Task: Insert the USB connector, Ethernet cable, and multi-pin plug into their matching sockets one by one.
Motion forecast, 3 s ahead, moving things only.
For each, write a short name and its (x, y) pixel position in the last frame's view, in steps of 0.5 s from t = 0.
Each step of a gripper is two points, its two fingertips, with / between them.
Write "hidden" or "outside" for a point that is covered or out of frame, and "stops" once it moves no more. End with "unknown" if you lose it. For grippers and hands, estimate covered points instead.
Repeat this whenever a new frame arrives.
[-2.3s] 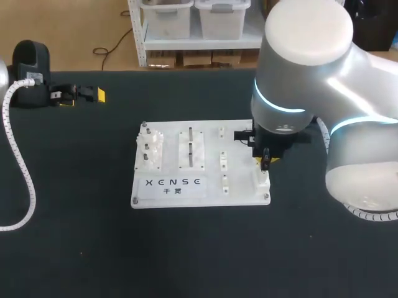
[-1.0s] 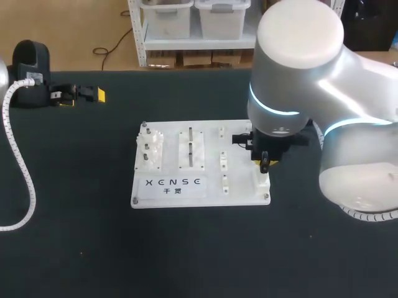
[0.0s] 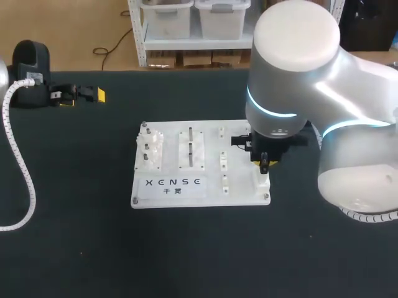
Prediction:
robot's right gripper: (262, 162)/(270, 162) (263, 164)/(270, 164) (263, 164)/(270, 165) (263, 165)/(270, 165) (262, 165)/(269, 166) (262, 167)/(269, 167) (253, 174)/(272, 174)

